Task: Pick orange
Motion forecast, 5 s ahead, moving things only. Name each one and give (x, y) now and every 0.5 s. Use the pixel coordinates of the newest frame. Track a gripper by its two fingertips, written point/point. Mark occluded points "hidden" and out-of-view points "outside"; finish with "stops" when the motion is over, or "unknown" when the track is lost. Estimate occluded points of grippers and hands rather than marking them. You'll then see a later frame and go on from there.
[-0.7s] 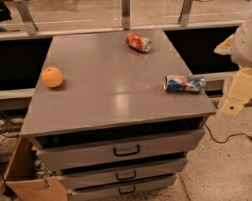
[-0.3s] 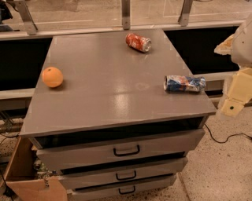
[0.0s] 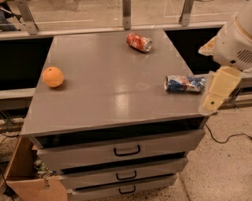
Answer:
orange: (53, 77) (53, 77) (53, 77) (53, 77) (53, 77) (53, 77) (53, 77) (53, 77) (52, 76) (57, 68) (72, 49)
robot gripper: (206, 112)/(199, 52) (156, 103)/(154, 53) (125, 98)/(126, 53) (105, 96)/(108, 53) (88, 97)/(93, 55) (68, 96)/(75, 56) (56, 95)/(65, 57) (47, 95)/(56, 61) (43, 89)/(49, 65) (46, 77)/(51, 60) (61, 58)/(66, 40)

